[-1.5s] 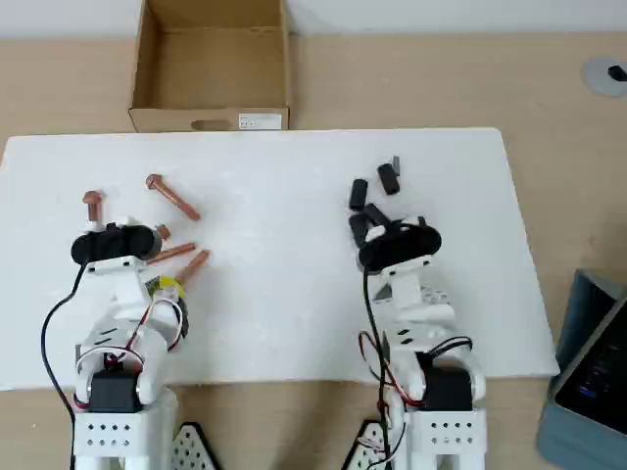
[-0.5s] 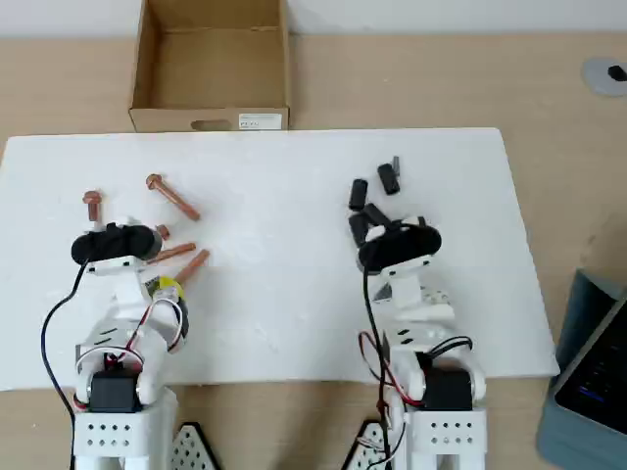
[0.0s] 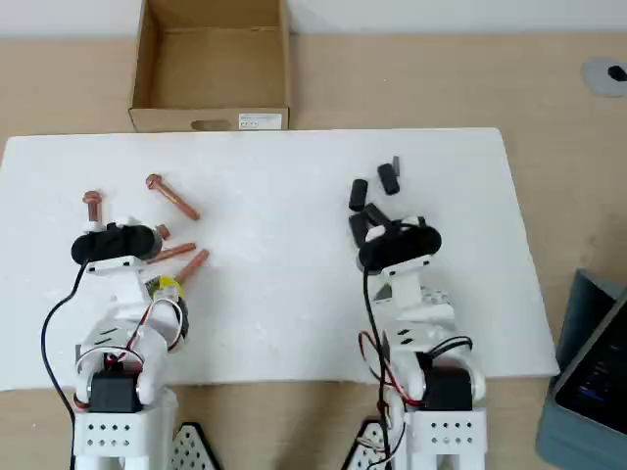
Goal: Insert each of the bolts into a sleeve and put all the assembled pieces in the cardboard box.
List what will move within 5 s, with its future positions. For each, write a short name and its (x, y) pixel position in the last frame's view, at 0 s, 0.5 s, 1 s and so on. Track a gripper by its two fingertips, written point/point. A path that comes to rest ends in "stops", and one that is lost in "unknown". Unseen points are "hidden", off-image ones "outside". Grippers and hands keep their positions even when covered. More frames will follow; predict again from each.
left gripper: (158, 277)/(164, 277) (153, 267)/(159, 267) (149, 258)/(155, 258) (148, 265)/(155, 265) (125, 268)/(133, 268) (118, 258)/(129, 258) (114, 255)/(147, 250) (114, 255)/(153, 249) stops
right gripper: (384, 266)/(391, 264) (388, 265)/(395, 263) (392, 263)/(398, 261) (396, 247)/(403, 245) (397, 212)/(405, 211) (372, 209)/(388, 204) (354, 219)/(384, 208) (350, 228)/(382, 216) (351, 235)/(379, 224) (350, 234)/(372, 227) (351, 235)/(371, 229)

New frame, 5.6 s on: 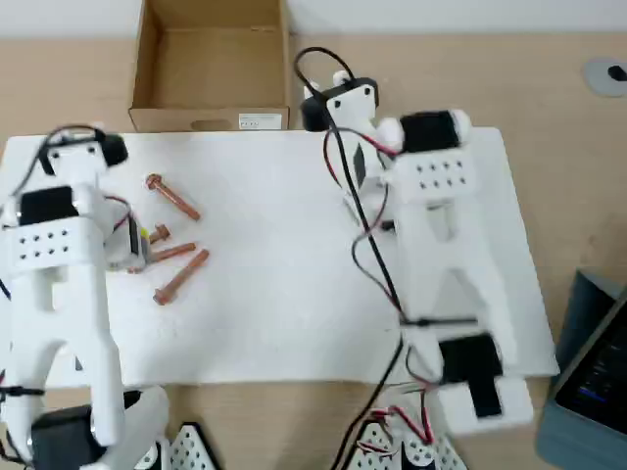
copper bolt: hidden (94, 223) (103, 223) (122, 225) (142, 229) (142, 229) (142, 229) (141, 230) (139, 231) (140, 230) hidden
copper bolt: (139, 248) (139, 248) (139, 248) (139, 248) (139, 248) (139, 248) (139, 248) (139, 248) (139, 248) (157, 252) (178, 273)
copper bolt: (161, 258) (161, 258) (161, 258) (161, 258) (161, 258) (161, 258) (161, 258) (161, 258) (161, 258) (170, 269) (198, 290)
copper bolt: (181, 278) (181, 278) (181, 278) (181, 278) (181, 278) (181, 278) (181, 278) (181, 278) (181, 278) (182, 279) (217, 294)
left gripper: (106, 241)/(144, 233) (72, 223)/(97, 196) (75, 218)/(100, 197) (76, 207)/(103, 189) (82, 189)/(111, 170) (96, 179)/(126, 161) (112, 185)/(142, 167) (128, 198)/(156, 179) (145, 210)/(171, 193) (152, 209)/(170, 210) (149, 193)/(166, 195)
right gripper: (366, 208)/(386, 202) (406, 245)/(425, 241) (408, 245)/(428, 241) (409, 245)/(429, 241) (409, 245)/(429, 241) (409, 245)/(429, 241) (409, 245)/(428, 241) (408, 245)/(427, 241) (408, 245)/(427, 241) (408, 245)/(427, 241) (409, 235)/(429, 231)

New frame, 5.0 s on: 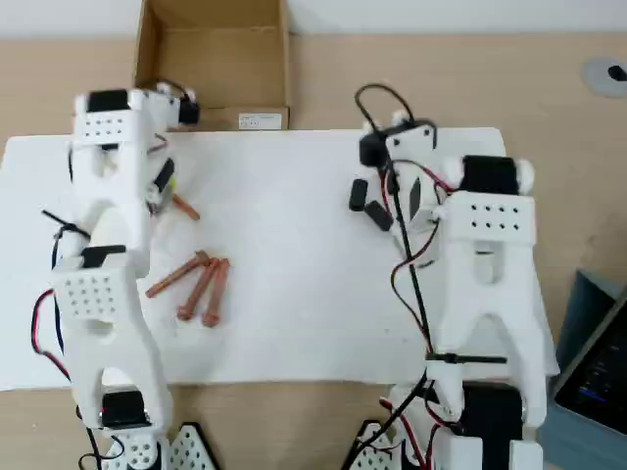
copper bolt: hidden hidden hidden (125, 217) (136, 232) (150, 235) (206, 230) (231, 234) (236, 236) (244, 244) (255, 256)
copper bolt: (198, 290) (210, 292) (223, 295) (229, 297) (229, 297) (230, 297) (230, 297) hidden hidden hidden hidden
copper bolt: (217, 294) (244, 288) (271, 282) (291, 275) (298, 269) stops
left gripper: (149, 193)/(166, 195) (138, 196)/(157, 197) (126, 198)/(148, 199) (120, 211)/(141, 209) (126, 230)/(145, 223) (141, 234)/(161, 226) (197, 229)/(222, 222) (220, 232)/(247, 226) (224, 234)/(251, 228) (232, 241)/(258, 237) (244, 252)/(270, 250)
right gripper: (409, 235)/(429, 231) (417, 236)/(437, 232) (424, 237)/(444, 233) (427, 241)/(448, 238) (406, 252)/(426, 247) (354, 265)/(373, 256) (293, 281)/(310, 268) (279, 286)/(295, 271) (278, 286)/(293, 272) stops

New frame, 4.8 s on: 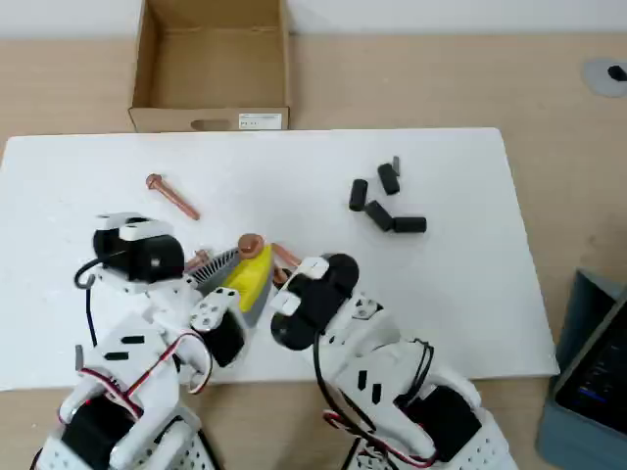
copper bolt: (252, 253) (260, 262) (265, 273) (273, 276) (302, 255) hidden hidden hidden hidden hidden hidden
black sleeve: (283, 280) hidden hidden hidden (304, 266) hidden hidden hidden hidden hidden hidden
left gripper: (240, 249)/(265, 247) (249, 257)/(276, 255) (255, 258)/(288, 261) (243, 244)/(279, 252) (192, 225)/(204, 226) (165, 247)/(174, 248) (143, 265)/(150, 265) stops
right gripper: (276, 288)/(292, 273) (271, 292)/(286, 276) (266, 295)/(280, 279) (269, 292)/(284, 276) (301, 266)/(318, 253) (328, 231)/(347, 220) (342, 188)/(362, 178) (308, 120)/(328, 111) (278, 93)/(297, 85) (251, 86)/(269, 77) (246, 97)/(264, 88)

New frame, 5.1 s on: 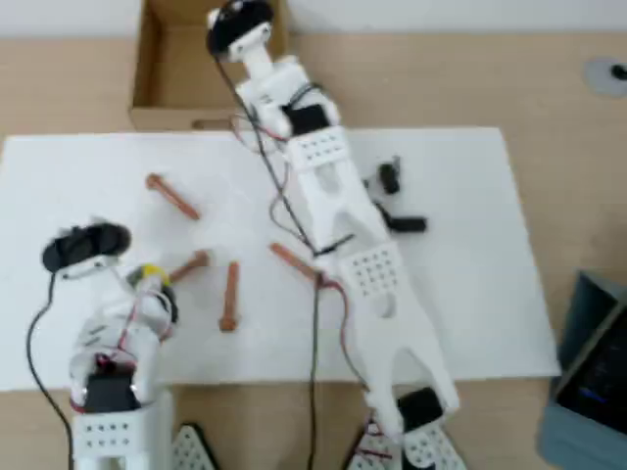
right gripper: (246, 99)/(264, 90) (243, 97)/(270, 83) (254, 111)/(281, 98) (280, 131)/(307, 120) (315, 154)/(342, 147) (350, 177)/(378, 173) (348, 191)/(377, 187) (347, 197)/(372, 194) (348, 193)/(368, 191) (350, 170)/(370, 168) (367, 148)/(387, 145)

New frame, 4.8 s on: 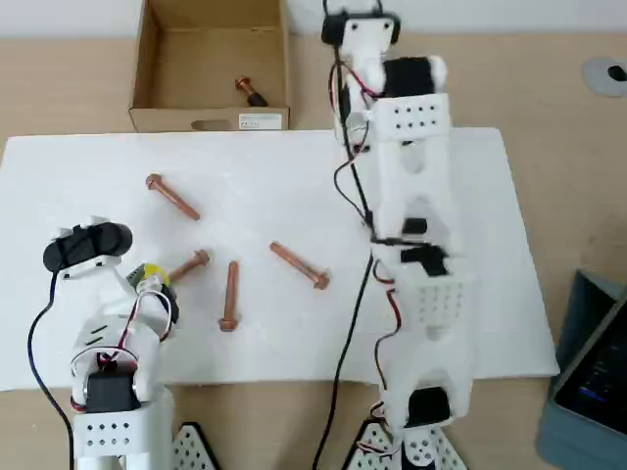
copper bolt: (178, 273) (178, 273) (178, 273) (178, 273) (178, 273) (178, 273) (178, 273) (182, 278) (182, 273) (180, 264) (180, 258)
left gripper: (143, 265)/(150, 265) (143, 265)/(150, 265) (133, 259)/(141, 260) (135, 254)/(148, 257) (144, 251)/(166, 256) (154, 247)/(184, 255) (169, 252)/(199, 262) (183, 259)/(203, 267) (184, 252)/(201, 259) (182, 242)/(199, 249) (176, 246)/(196, 250)
right gripper: (357, 145)/(376, 143) (383, 152)/(404, 149) (394, 204)/(415, 201) (405, 228)/(425, 226) (415, 235)/(436, 235) (425, 242)/(446, 243) (425, 242)/(446, 243) (425, 242)/(446, 243) (428, 242)/(448, 243) (431, 242)/(452, 243) (425, 252)/(447, 251)

